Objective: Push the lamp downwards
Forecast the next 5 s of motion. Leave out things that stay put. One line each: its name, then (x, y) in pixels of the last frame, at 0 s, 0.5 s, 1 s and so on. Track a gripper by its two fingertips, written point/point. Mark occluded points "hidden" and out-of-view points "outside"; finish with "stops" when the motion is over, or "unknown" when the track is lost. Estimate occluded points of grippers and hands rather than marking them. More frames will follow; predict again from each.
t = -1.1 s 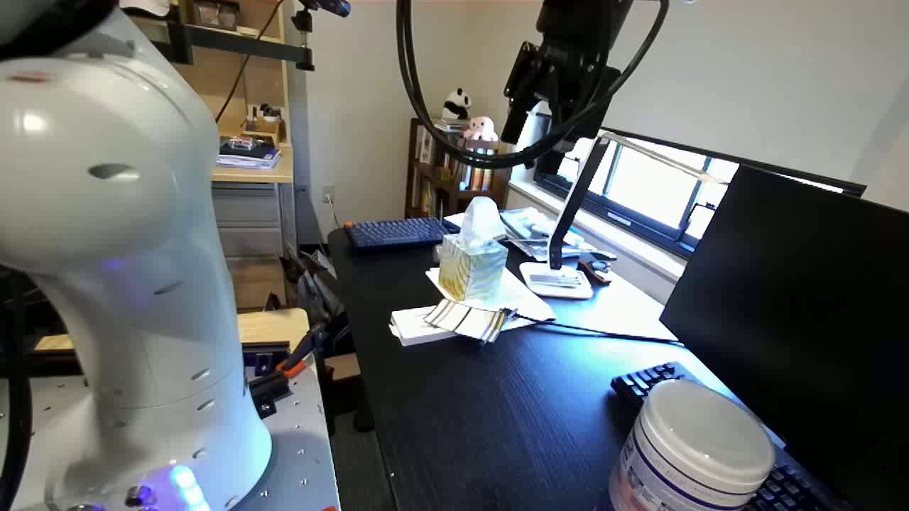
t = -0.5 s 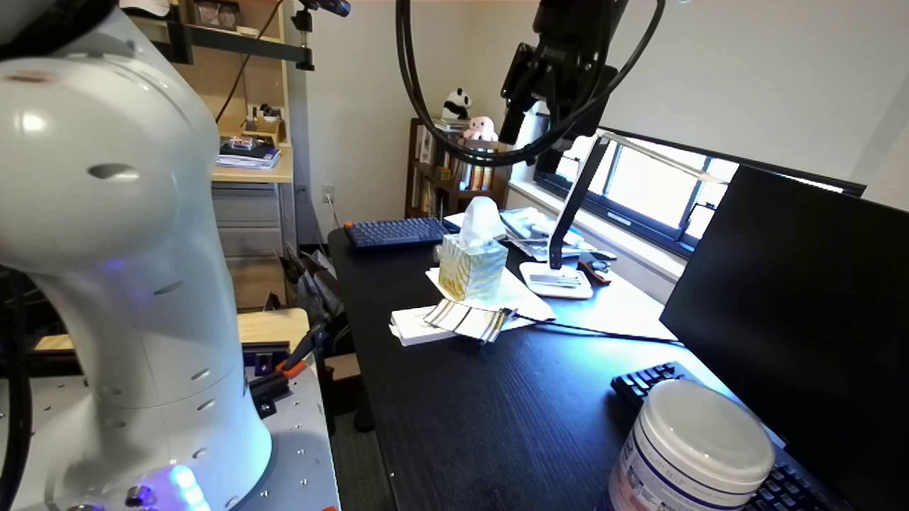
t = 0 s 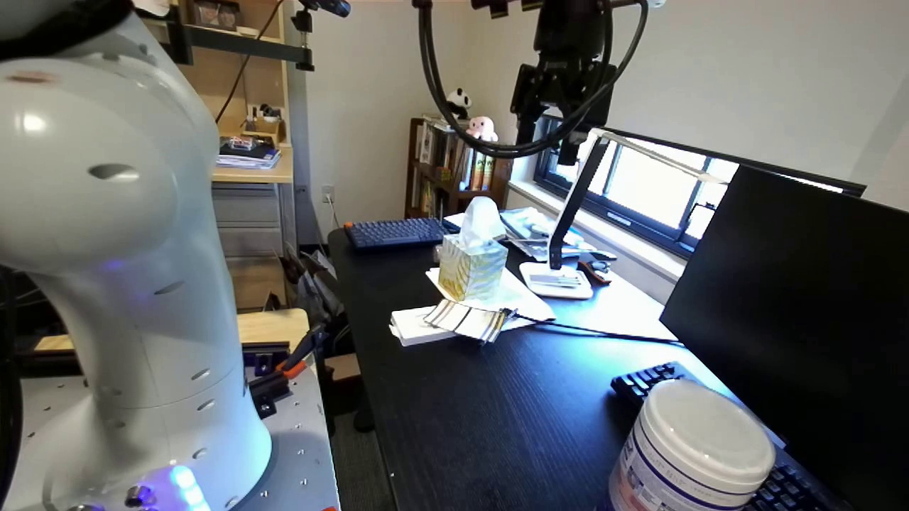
silver desk lamp light bar: (663, 158) (663, 158) (663, 158) (663, 158) (663, 159) (658, 166) (645, 180) (630, 191) (618, 197) (610, 200) (601, 202)
gripper: (565, 165)/(525, 153) (658, 154)/(611, 152) (705, 137)/(656, 137) (733, 144)/(683, 145) (738, 164)/(690, 164) (727, 173)/(680, 172) (699, 183)/(656, 182) (682, 200)/(641, 197) (665, 211)/(627, 207) (651, 210)/(614, 205) (635, 220)/(601, 214)

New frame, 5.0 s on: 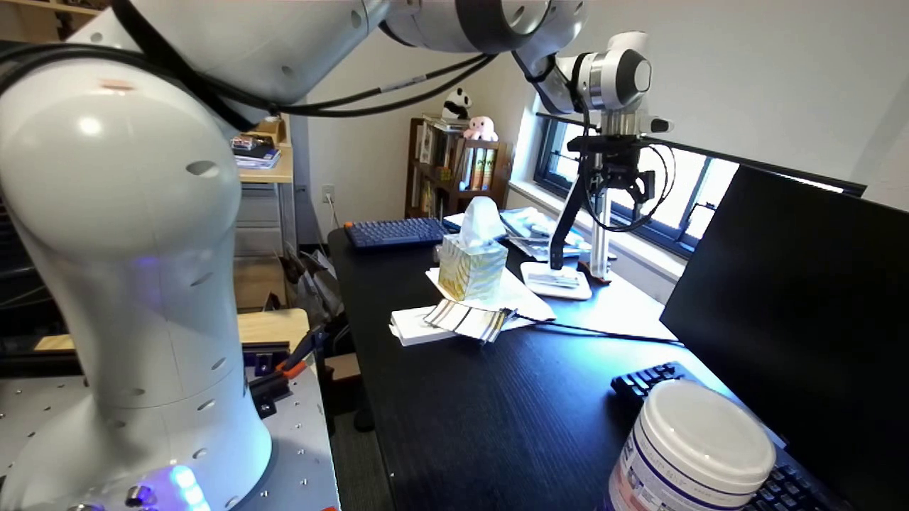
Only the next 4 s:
gripper: (635, 220)/(601, 214) (630, 228)/(596, 221) (604, 208)/(572, 201) (598, 201)/(565, 194) (601, 197)/(565, 189) (633, 196)/(595, 188) (642, 193)/(603, 187) (612, 152)/(569, 154) (565, 145)/(527, 138)

